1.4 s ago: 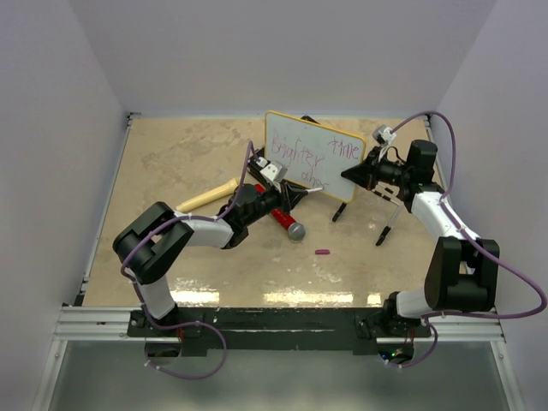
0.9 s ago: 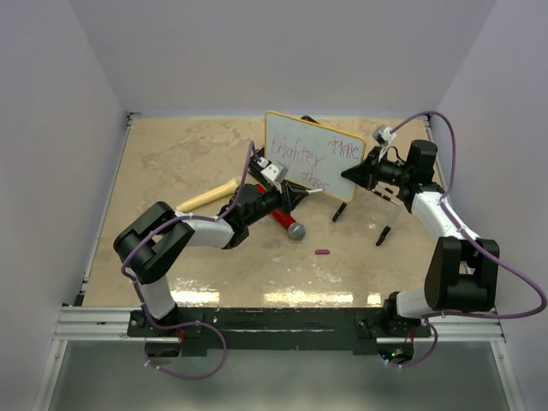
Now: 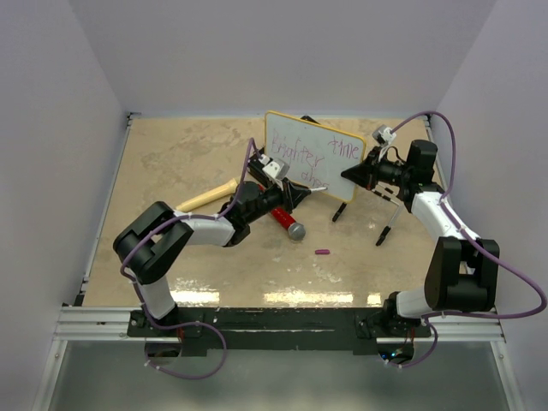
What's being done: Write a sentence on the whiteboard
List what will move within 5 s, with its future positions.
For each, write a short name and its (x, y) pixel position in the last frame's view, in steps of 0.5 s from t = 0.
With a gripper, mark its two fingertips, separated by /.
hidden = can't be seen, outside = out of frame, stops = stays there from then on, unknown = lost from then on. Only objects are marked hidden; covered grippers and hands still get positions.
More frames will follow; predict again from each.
white marker pen: (313, 190) (313, 191) (313, 193) (313, 195) (307, 195) (288, 193) (289, 198) (301, 203) (311, 196) (320, 190) (322, 185)
robot's left gripper: (308, 188)/(309, 189) (308, 186)/(309, 187) (308, 188)/(309, 189) (309, 193)/(310, 194) (302, 188)/(303, 189) (277, 191)/(278, 192) (284, 199)/(286, 200) (296, 202)/(297, 203) (305, 196)/(306, 197) (316, 189)/(317, 190) (317, 185)/(319, 186)

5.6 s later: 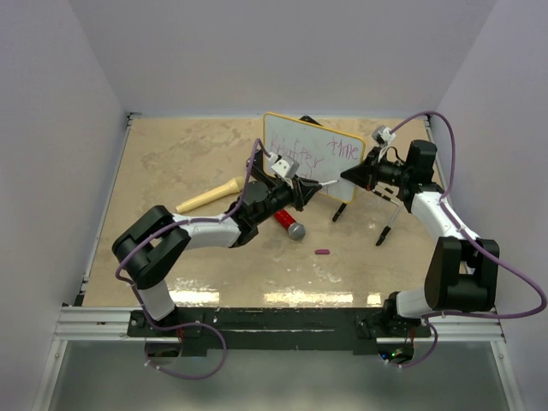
white marker pen: (324, 184) (323, 189) (320, 193) (321, 189) (322, 186) (325, 184) (326, 184) (323, 191) (323, 199) (323, 196) (322, 191)
robot's left gripper: (319, 183)/(320, 184) (319, 186)/(320, 187) (314, 195)/(316, 196) (314, 195)/(316, 196) (317, 185)/(318, 187) (320, 182)/(321, 184) (320, 183)/(322, 184) (318, 190)/(320, 191) (317, 198)/(319, 199) (319, 195)/(321, 196) (317, 188)/(319, 189)

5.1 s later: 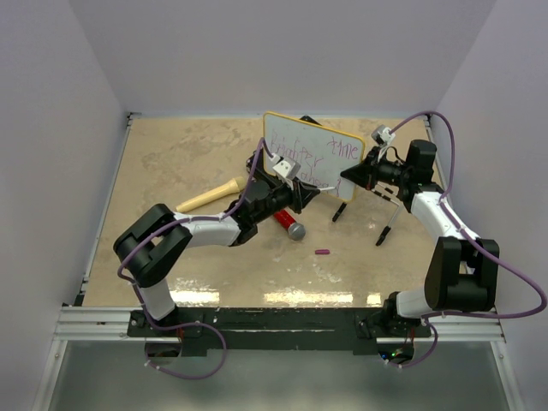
yellow-framed whiteboard: (313, 157) (313, 157) (313, 157) (313, 156) (313, 156) (313, 156) (312, 157) (313, 159) (333, 166) (357, 176) (380, 185)
white marker pen: (322, 189) (321, 189) (317, 193) (320, 196) (324, 194) (325, 197) (325, 193) (304, 197) (282, 204) (270, 206) (259, 207)
robot's left gripper: (317, 188)/(318, 189) (316, 187)/(318, 188) (312, 192)/(314, 193) (315, 194)/(317, 195) (320, 191)/(321, 192) (321, 195)/(322, 196) (325, 196)/(326, 197) (298, 194)/(299, 196) (261, 202)/(263, 204) (254, 207)/(256, 208) (252, 207)/(254, 209)
robot's right gripper: (341, 173)/(342, 173) (341, 173)/(342, 172) (341, 173)/(342, 172) (341, 173)/(342, 172) (341, 173)/(342, 172) (342, 172)/(342, 172) (341, 173)/(341, 173) (343, 174)/(343, 174) (357, 173)/(357, 173) (397, 195)/(398, 194) (408, 202)/(409, 202)

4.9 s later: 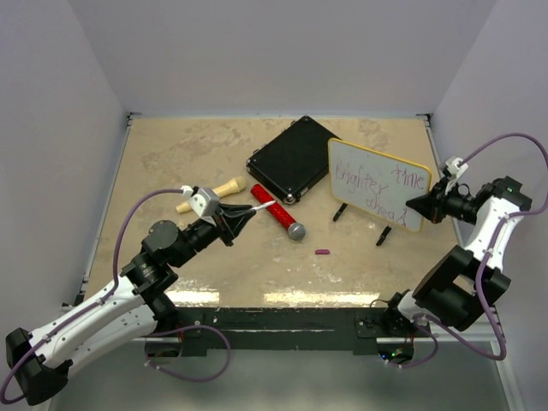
yellow-framed whiteboard: (378, 185) (387, 186) (386, 186) (384, 185) (380, 186) (376, 185) (376, 174) (374, 168) (375, 191) stops
robot's right gripper: (408, 201)/(409, 200) (413, 206)/(413, 206) (414, 207)/(414, 207) (410, 211)/(411, 211) (405, 216)/(405, 216) (405, 212)/(406, 212) (406, 200)/(407, 200) (404, 191)/(405, 190) (403, 212)/(403, 211) (401, 216)/(401, 215) (405, 214)/(405, 213)

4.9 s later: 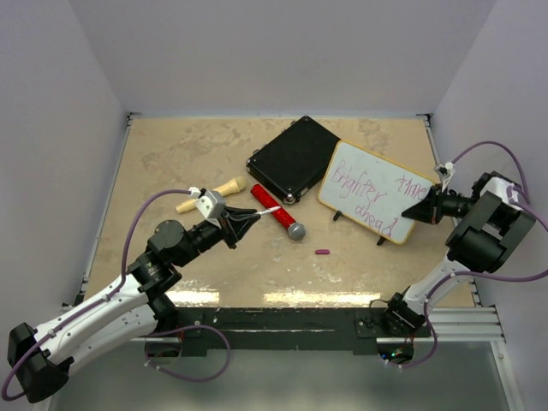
white marker pen: (264, 212) (265, 212) (265, 212) (265, 212) (264, 212) (263, 215) (257, 229) (256, 233) (255, 234) (263, 239) (273, 241)
magenta marker cap: (322, 252) (322, 252) (322, 252) (322, 252) (322, 252) (322, 252) hidden hidden hidden (319, 247) (313, 243)
robot's left gripper: (257, 212)/(259, 213) (258, 212)/(260, 214) (259, 212)/(260, 214) (258, 212)/(260, 213) (258, 212)/(260, 213) (258, 212)/(259, 214) (251, 229)/(252, 230) (249, 234)/(250, 235) (249, 235)/(250, 236) (256, 240)/(257, 241) (268, 239)/(269, 241)
robot's right gripper: (404, 214)/(405, 213) (408, 213)/(409, 212) (407, 226)/(412, 219) (414, 214)/(426, 202) (415, 196)/(430, 182) (366, 196)/(373, 174) (317, 251)/(314, 233) (319, 252)/(316, 238) (321, 254)/(319, 248) (319, 251)/(319, 248) (311, 244)/(310, 241)

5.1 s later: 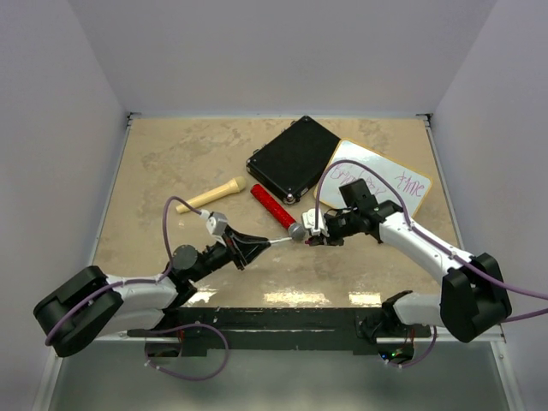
white marker pen: (276, 241) (280, 246) (284, 246) (286, 245) (288, 244) (287, 243) (288, 244) (290, 244) (296, 242) (296, 245) (291, 251)
magenta marker cap: (311, 242) (310, 242) (310, 243) (309, 243) (309, 243) (308, 243) (309, 242) (310, 242) (314, 242) (311, 245) (303, 251)
robot's left gripper: (269, 240)/(270, 242) (274, 245)/(275, 247) (279, 244)/(280, 245) (280, 243)/(281, 244) (281, 243)/(282, 244) (280, 241)/(281, 243) (279, 242)/(280, 244) (282, 242)/(283, 244) (294, 240)/(295, 241) (298, 240)/(299, 242) (287, 248)/(288, 249)

